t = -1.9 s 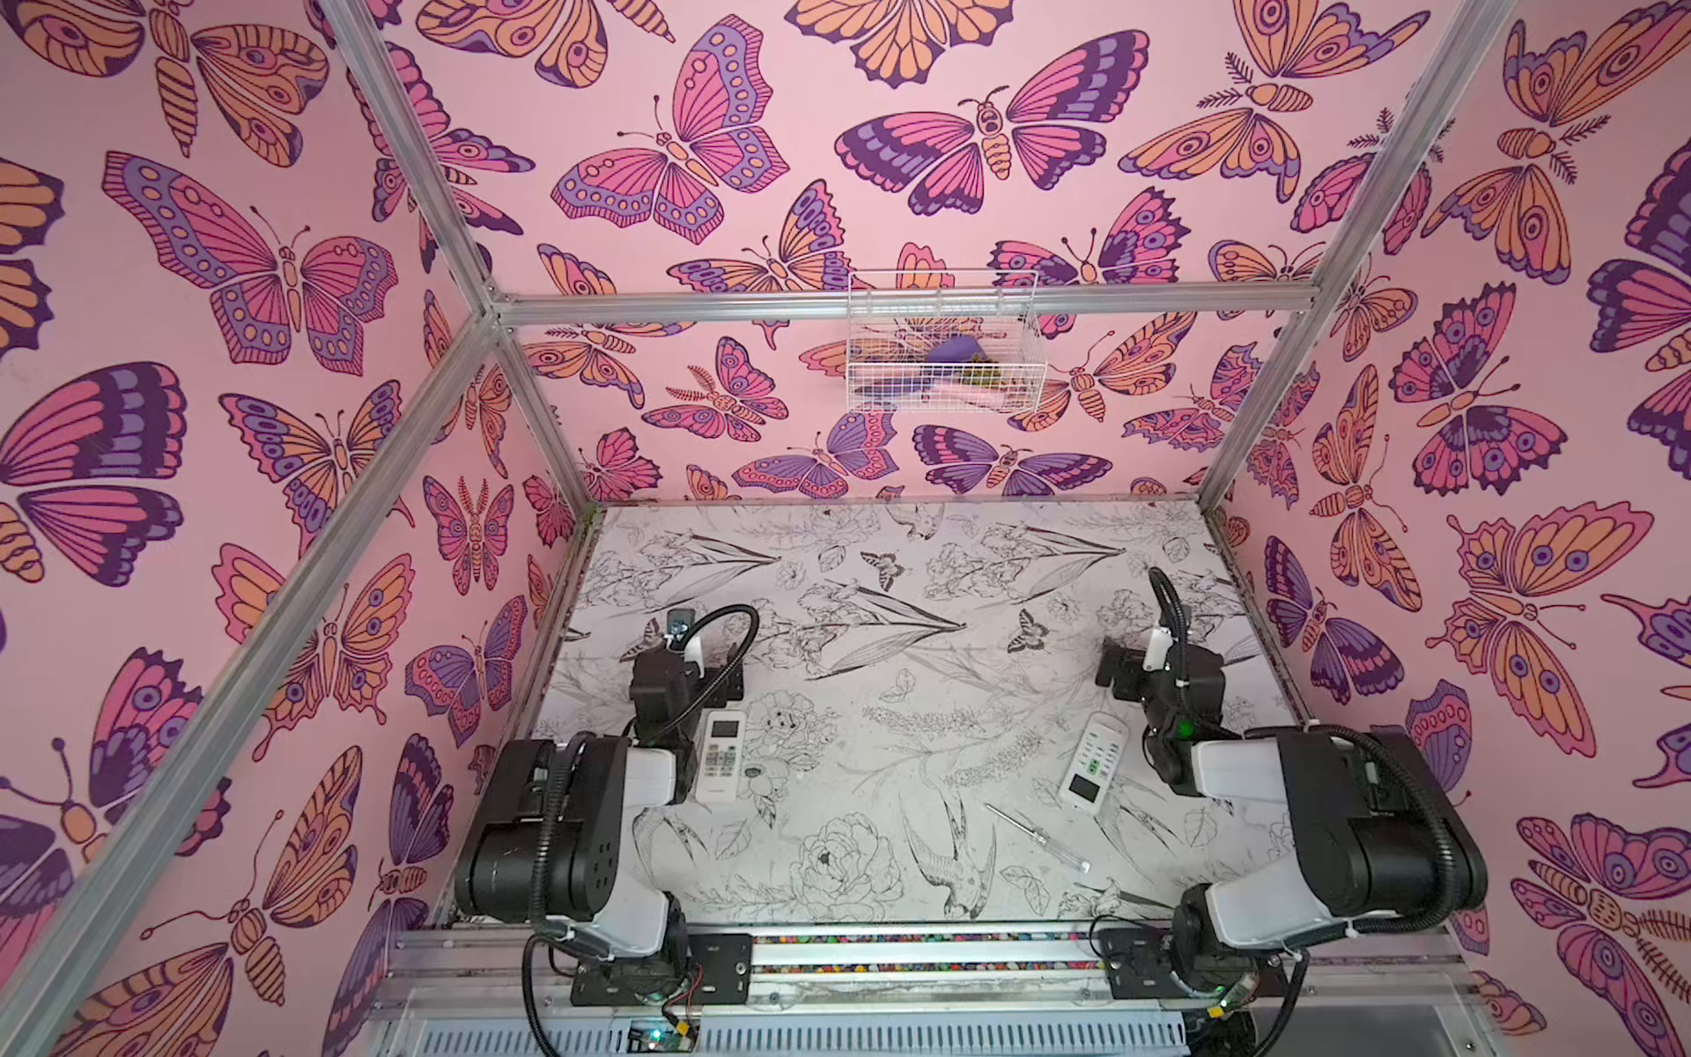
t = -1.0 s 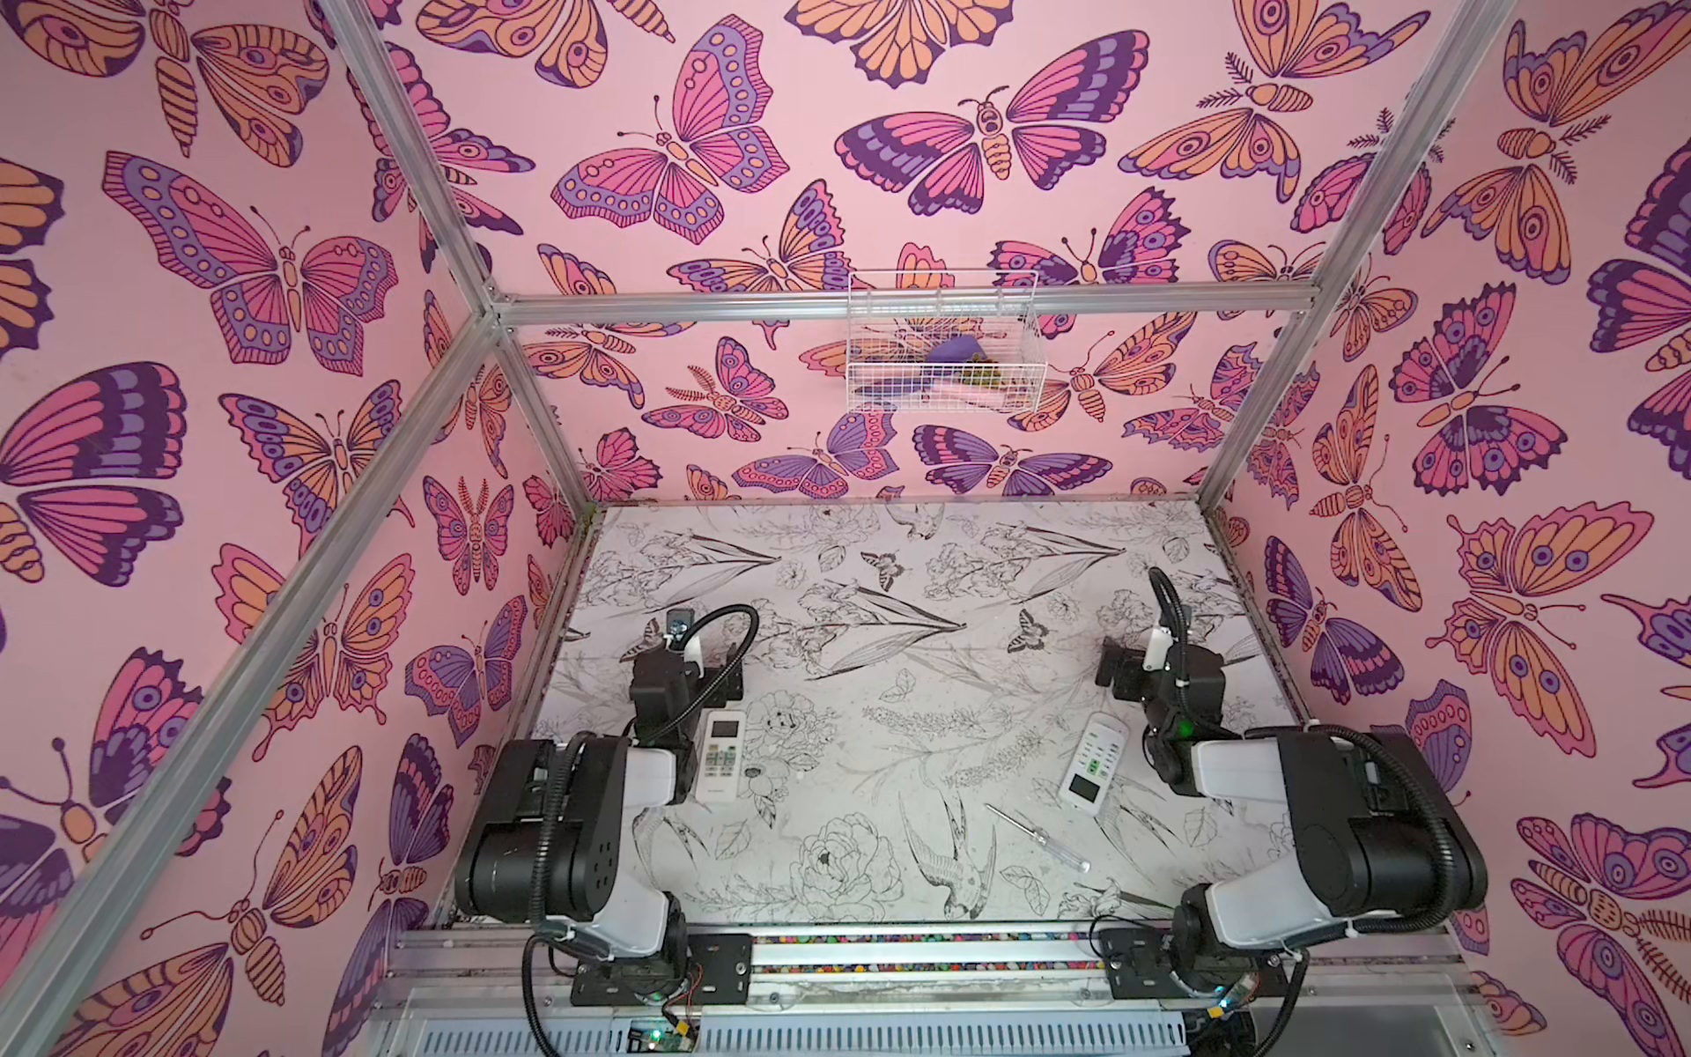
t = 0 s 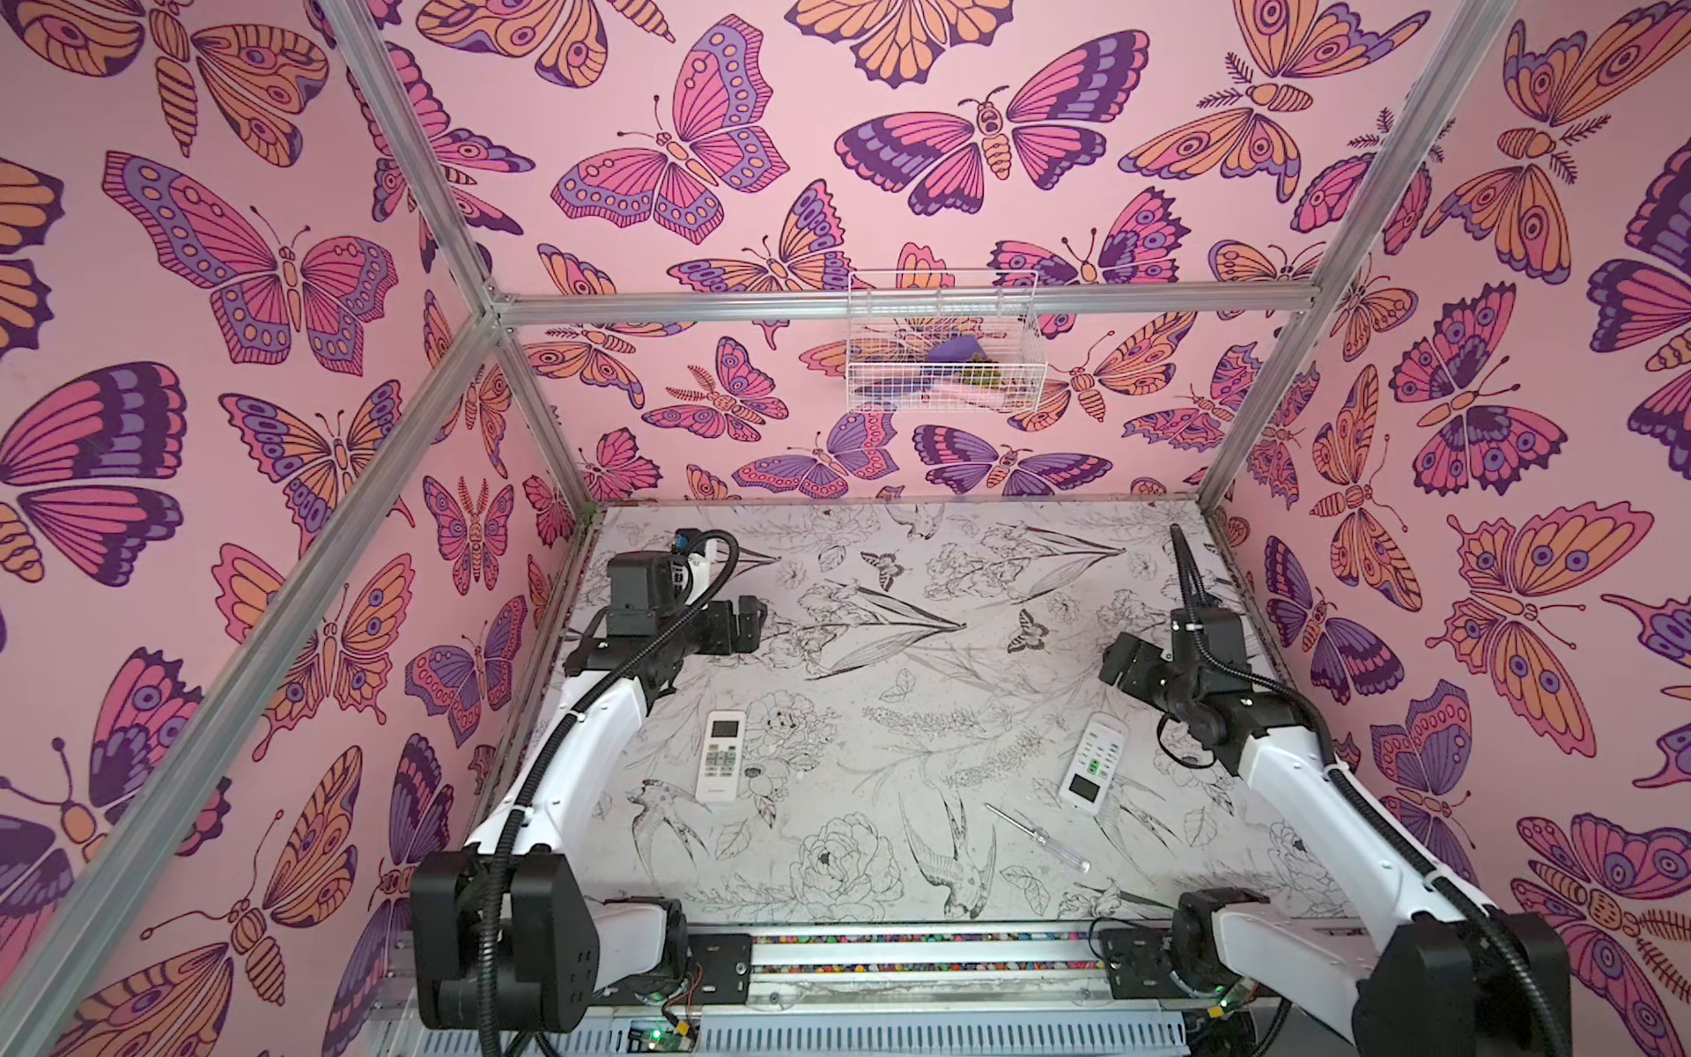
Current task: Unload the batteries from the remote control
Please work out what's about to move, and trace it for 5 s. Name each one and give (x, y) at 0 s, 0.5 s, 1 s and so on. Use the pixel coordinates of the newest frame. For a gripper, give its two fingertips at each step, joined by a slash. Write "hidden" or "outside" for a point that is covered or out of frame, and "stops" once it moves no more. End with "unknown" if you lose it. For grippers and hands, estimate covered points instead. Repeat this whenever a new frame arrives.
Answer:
white remote control with green button: (1091, 764) (1091, 764) (1091, 764) (1088, 763) (1083, 761) hidden hidden (917, 719) (914, 719) (894, 717) (878, 714)
right gripper: (1115, 642)/(1102, 679) (1089, 691)/(1075, 732) (1075, 725)/(1063, 766) (1069, 741)/(1058, 781) (1054, 739)/(1044, 778) (1034, 729)/(1026, 768) (984, 726)/(983, 766) (925, 725)/(934, 766) (898, 724)/(912, 766) (870, 736)/(884, 776) (859, 738)/(873, 778)

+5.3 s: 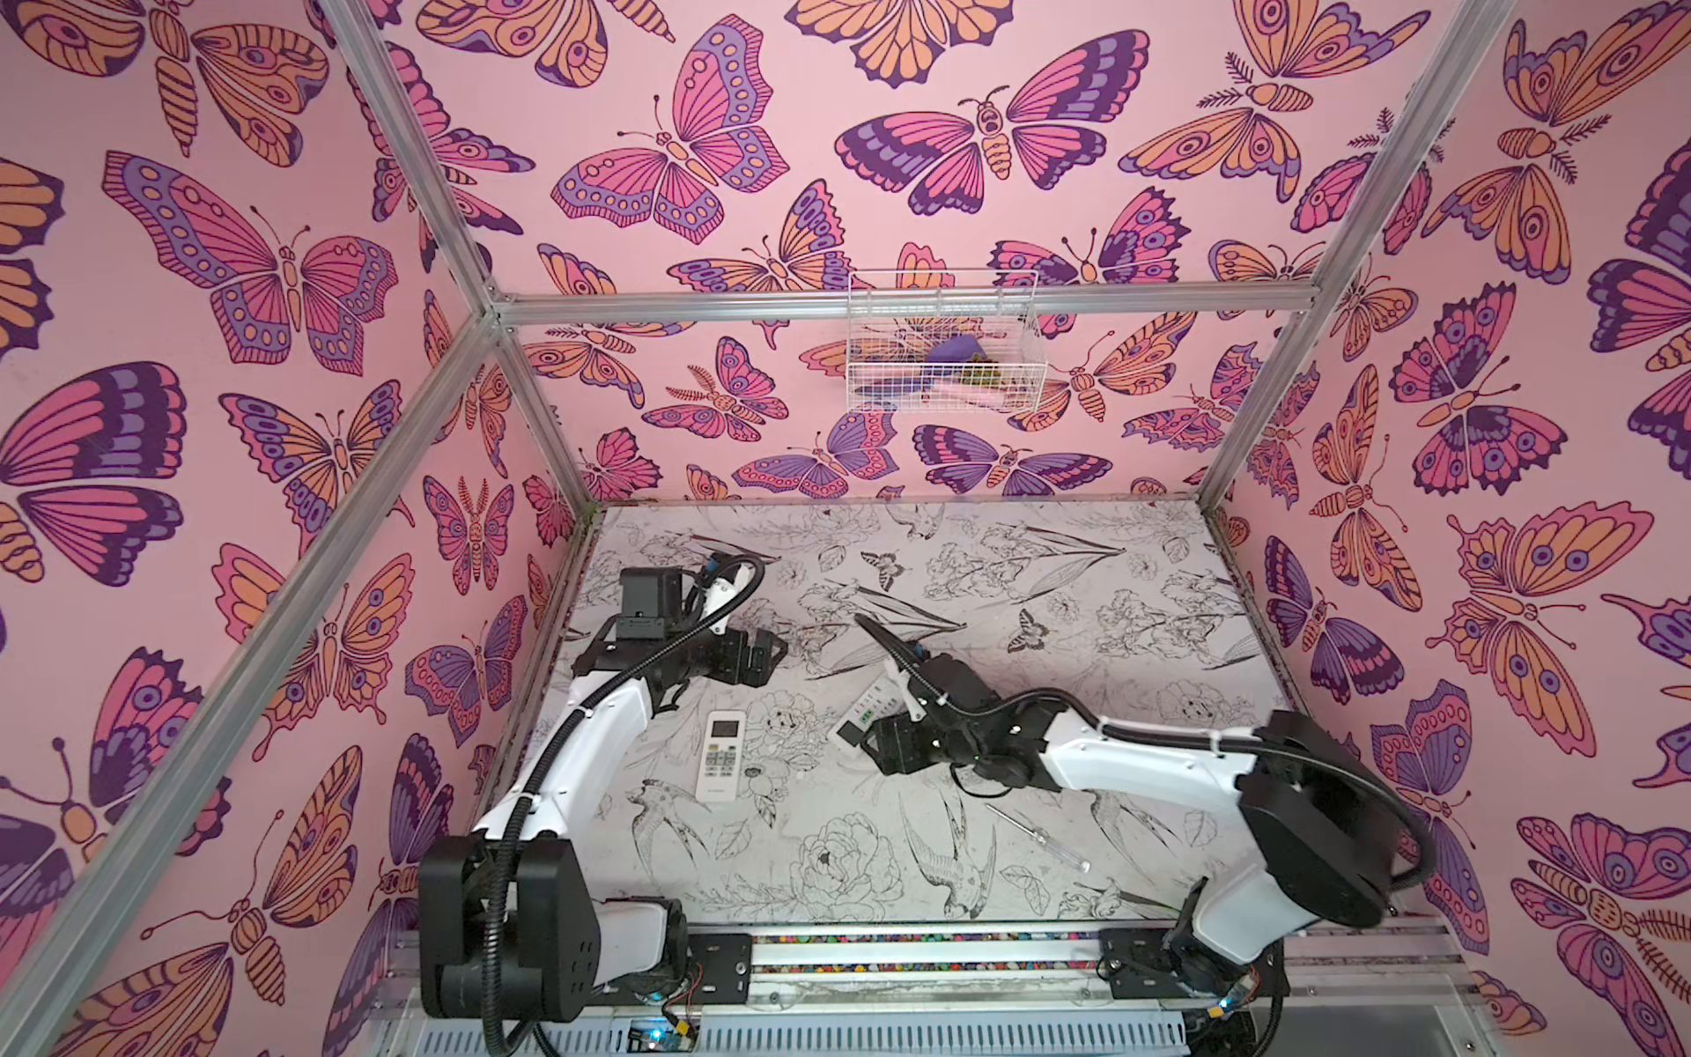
left gripper: (785, 642)/(769, 679) (834, 686)/(812, 723) (868, 724)/(842, 759) (882, 734)/(854, 767) stops
right gripper: (867, 732)/(883, 772) (936, 709)/(952, 760) (982, 700)/(996, 759) (999, 702)/(1013, 764) (1002, 705)/(1018, 768) (998, 711)/(1021, 774) (999, 719)/(1026, 782) (1015, 679)/(1017, 756) (974, 690)/(998, 747) (935, 692)/(958, 743) (925, 690)/(943, 734)

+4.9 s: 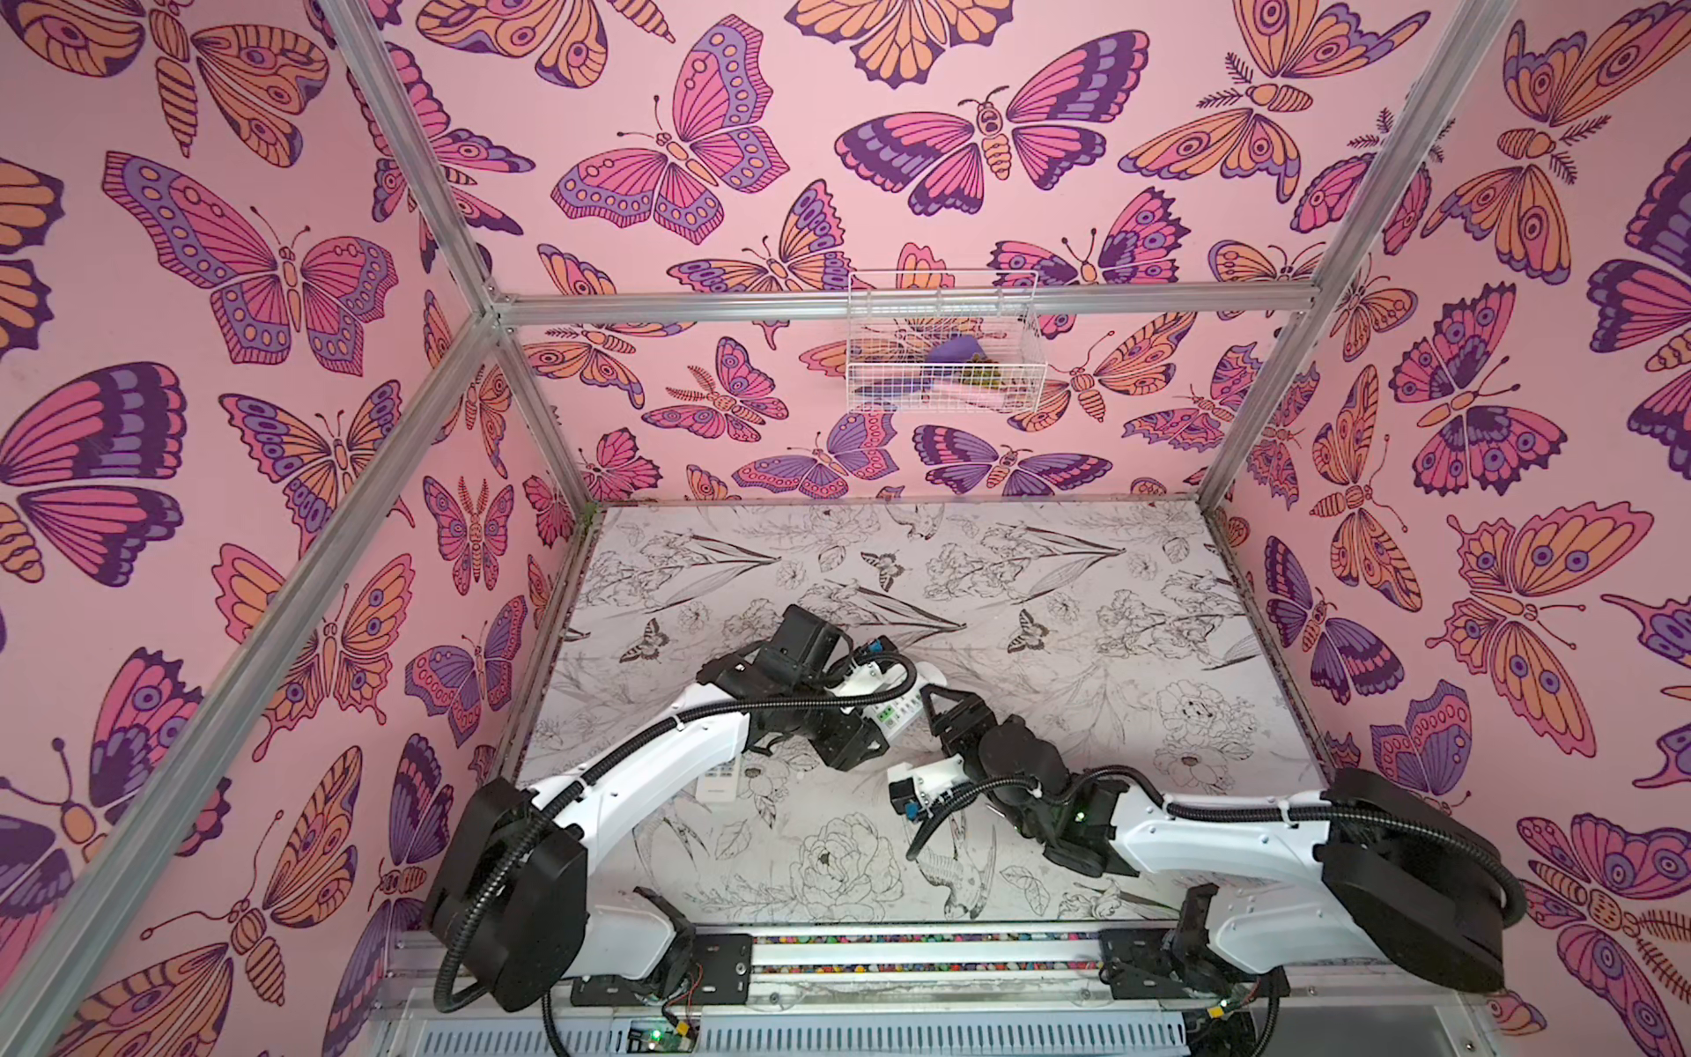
white remote control with green button: (896, 708) (897, 708) (900, 709) (902, 710) (899, 708) (895, 707) (885, 707) (869, 712) (866, 718) (863, 724) (848, 696)
white battery cover: hidden hidden hidden hidden hidden hidden (903, 732) (884, 739) (880, 746) (876, 753) (864, 724)
left gripper: (883, 737)/(845, 766) (883, 737)/(845, 766) (883, 734)/(845, 765) (878, 723)/(840, 757) (867, 708)/(826, 741) (855, 693)/(812, 726) (853, 692)/(805, 722) (861, 708)/(810, 733) (859, 707)/(816, 726) (857, 706)/(822, 719) (844, 673)/(813, 687)
right gripper: (925, 690)/(943, 735) (925, 691)/(940, 733) (928, 694)/(939, 731) (931, 702)/(940, 728) (927, 714)/(937, 723) (922, 725)/(934, 719) (911, 735)/(926, 717) (896, 741)/(911, 718) (897, 744)/(908, 715) (898, 747)/(905, 712) (927, 699)/(952, 707)

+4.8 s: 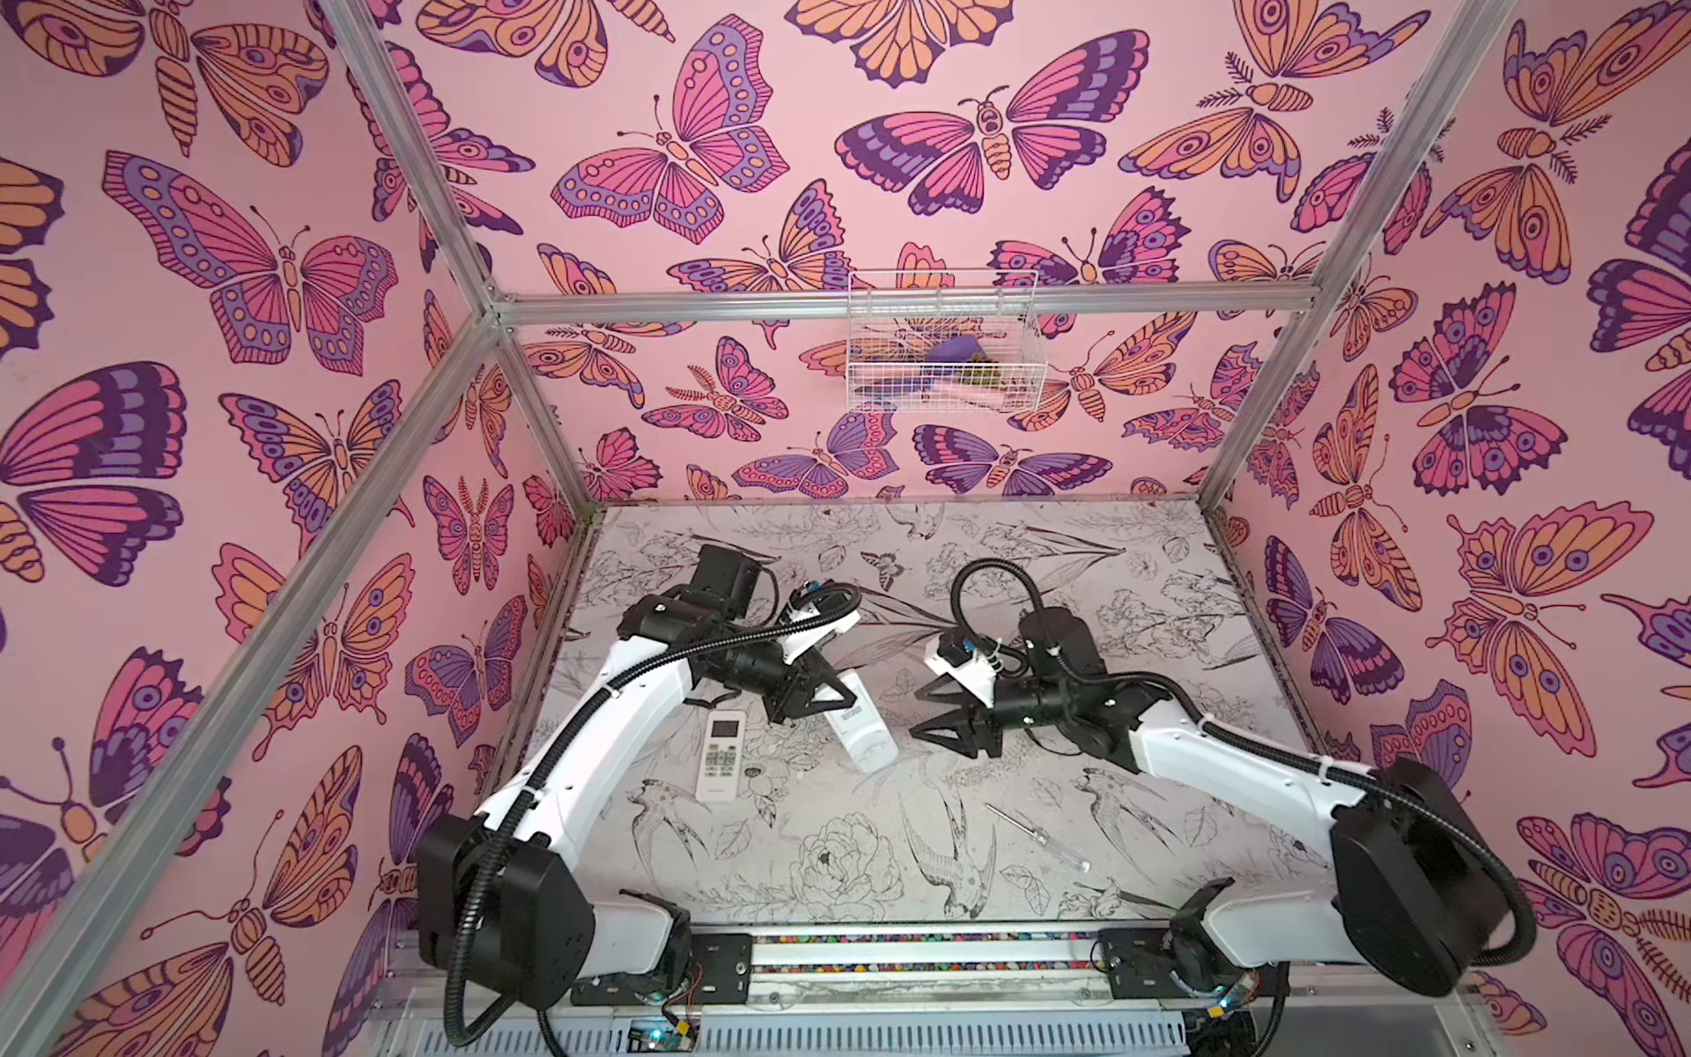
white remote control with green button: (856, 721) (840, 666) (838, 639) stops
white battery cover: (872, 750) (857, 692) (861, 663) (864, 658) stops
left gripper: (853, 698)/(819, 711) (832, 642)/(805, 658) (819, 613)/(798, 632) (808, 624)/(790, 642) stops
right gripper: (912, 729)/(919, 692) (947, 662)/(986, 716) (964, 629)/(986, 687) (938, 637)/(959, 679) (914, 639)/(941, 676) (879, 641)/(913, 676) (859, 642)/(896, 676) (860, 642)/(894, 675) (863, 643)/(893, 673) (871, 648)/(891, 670) (878, 650)/(892, 665)

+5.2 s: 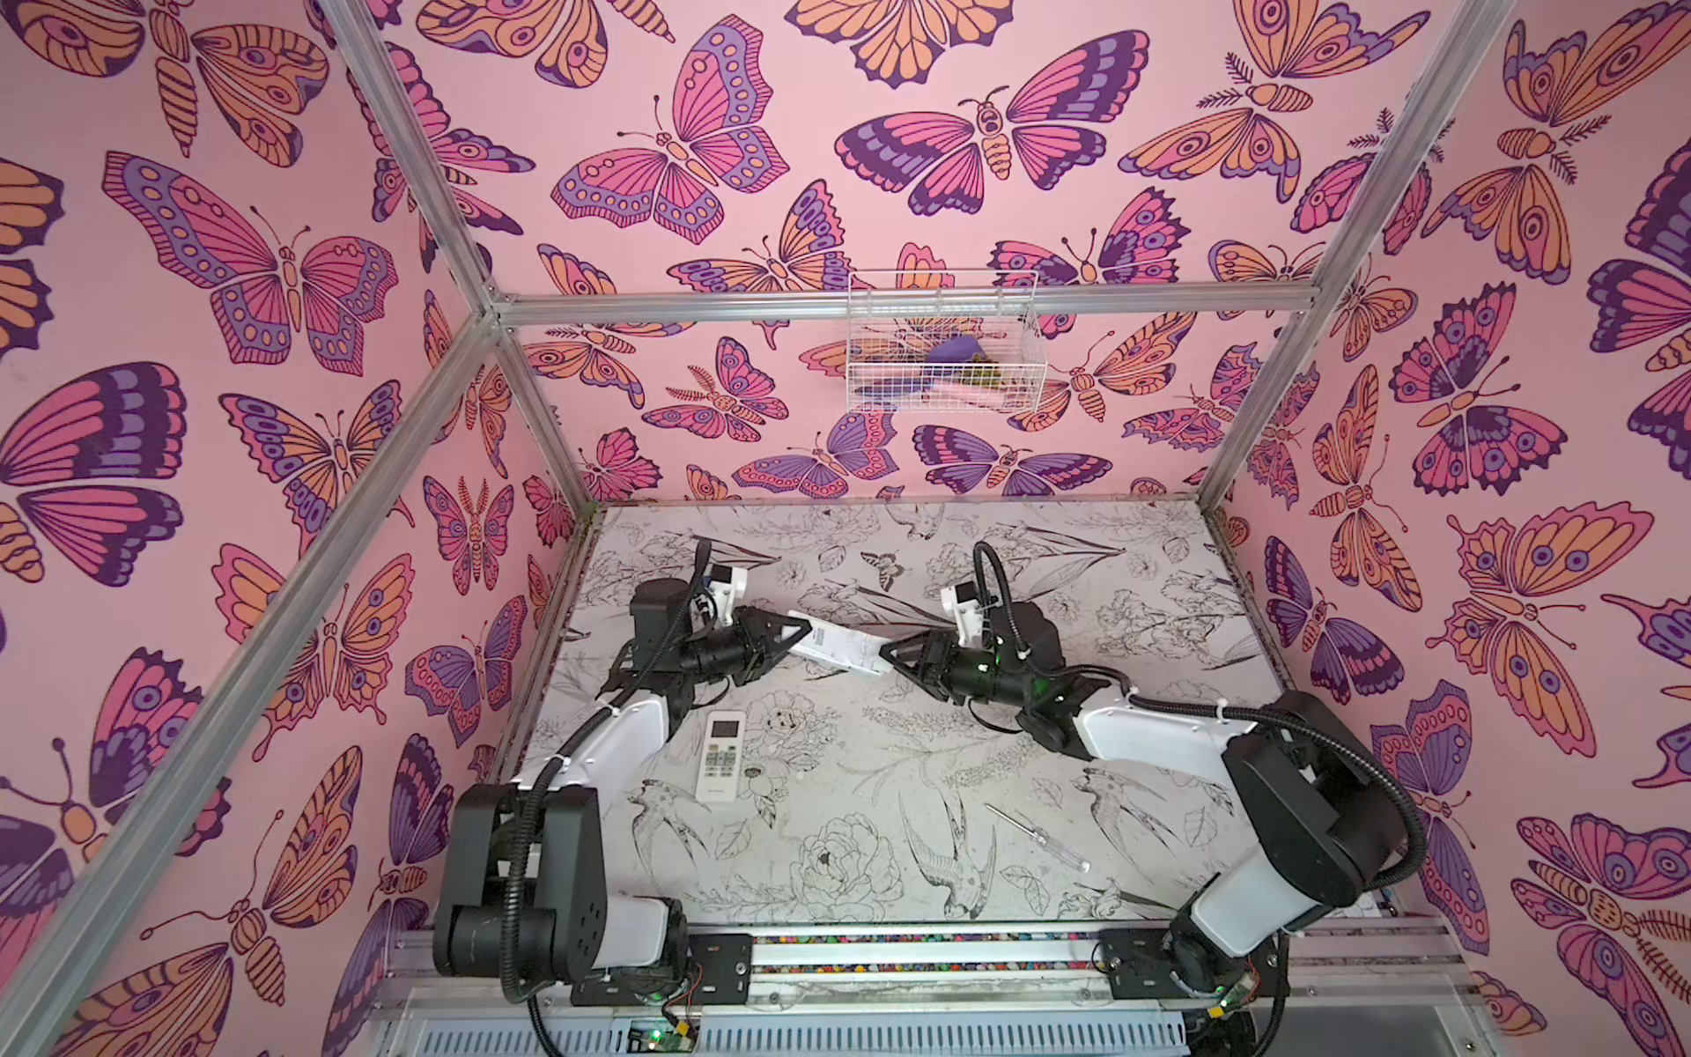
white remote control with green button: (840, 647) (838, 645) (837, 645) (836, 645) (837, 647) (835, 658) (833, 670) (836, 686) (839, 701) (842, 709) (854, 712)
left gripper: (811, 626)/(793, 645) (811, 626)/(793, 645) (811, 626)/(793, 645) (811, 626)/(793, 645) (811, 628)/(792, 647) (811, 639)/(790, 659) (811, 649)/(788, 672) (815, 665)/(790, 688) (821, 677)/(786, 707) (830, 679)/(785, 719) (846, 679)/(795, 725)
right gripper: (880, 650)/(893, 663) (883, 650)/(893, 661) (881, 647)/(892, 658) (879, 632)/(890, 645) (897, 628)/(907, 642) (941, 664)/(953, 682) (985, 700)/(998, 721) (1024, 741)/(1034, 766) (1034, 774)/(1039, 802) (1027, 784)/(1031, 815) (1021, 789)/(1026, 820)

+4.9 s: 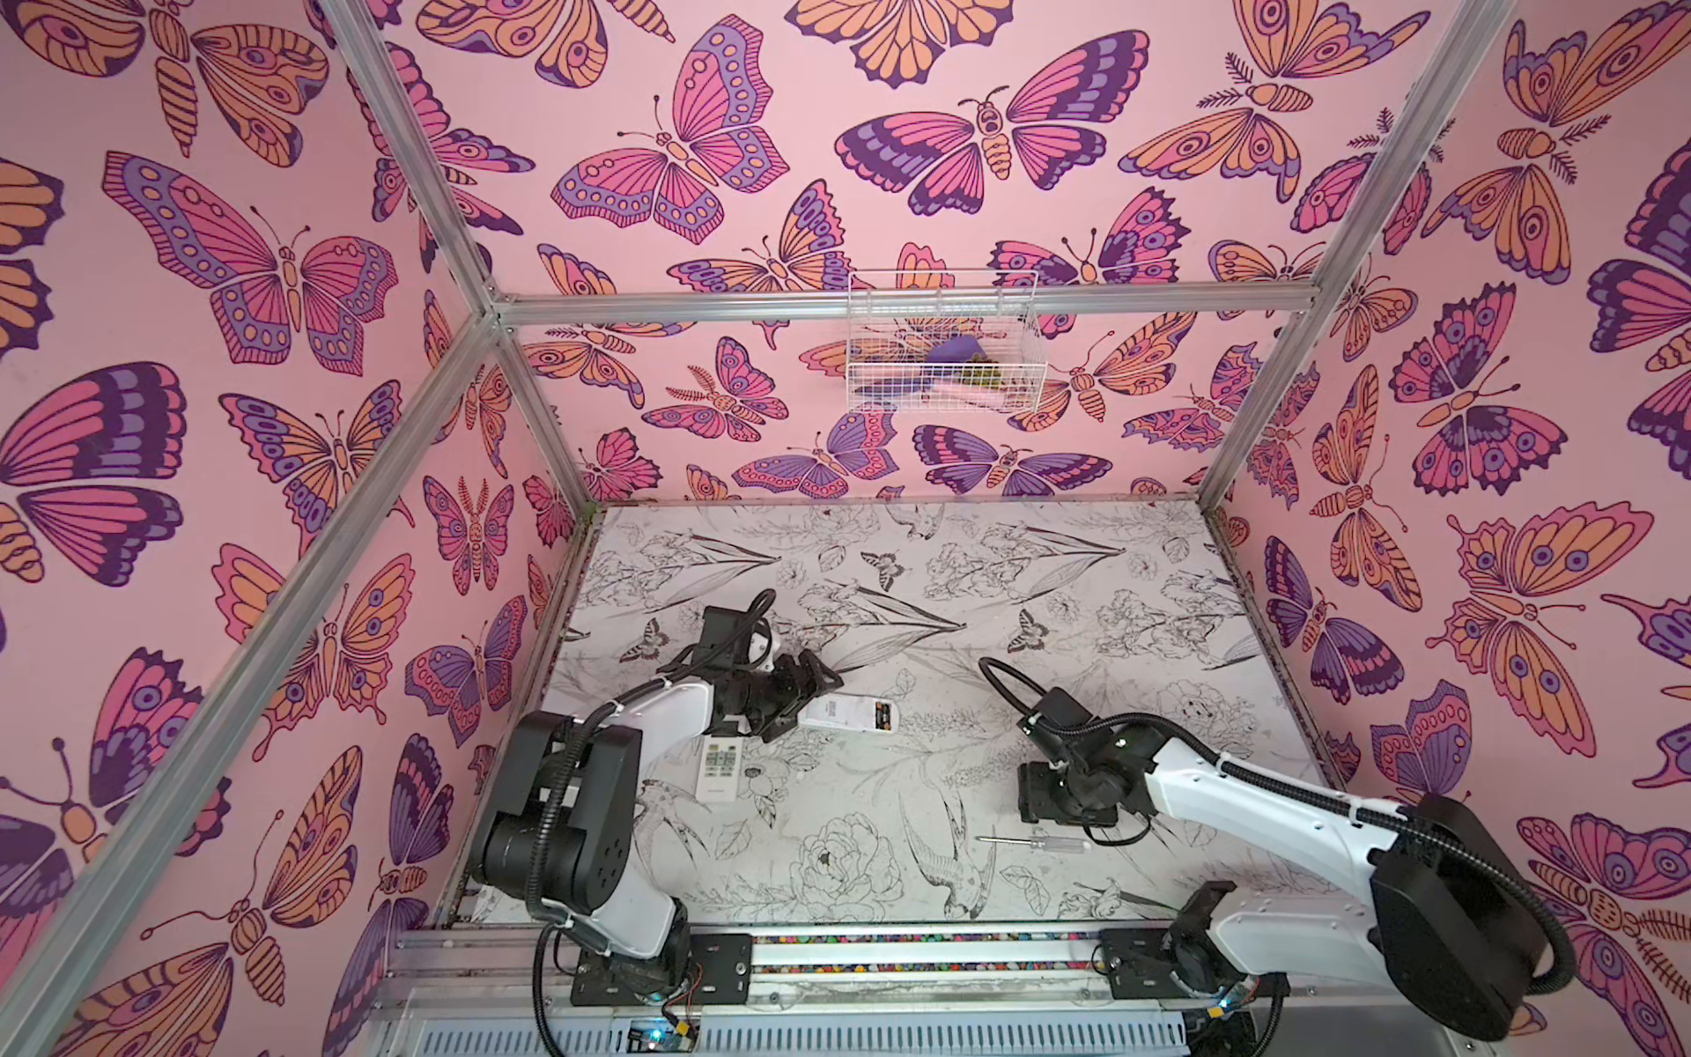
left gripper: (840, 679)/(790, 727) (869, 676)/(816, 719) (838, 658)/(785, 700) (822, 647)/(775, 683) (813, 641)/(768, 675) (810, 639)/(765, 673) stops
right gripper: (1020, 787)/(1025, 819) (1025, 793)/(1030, 824) (1041, 766)/(1044, 798) (1043, 746)/(1049, 779) (1020, 769)/(1034, 806) (1003, 799)/(1023, 839) (1000, 813)/(1023, 855) (999, 822)/(1023, 863) (999, 825)/(1022, 859) (1001, 829)/(1019, 858) (993, 822)/(1012, 848)

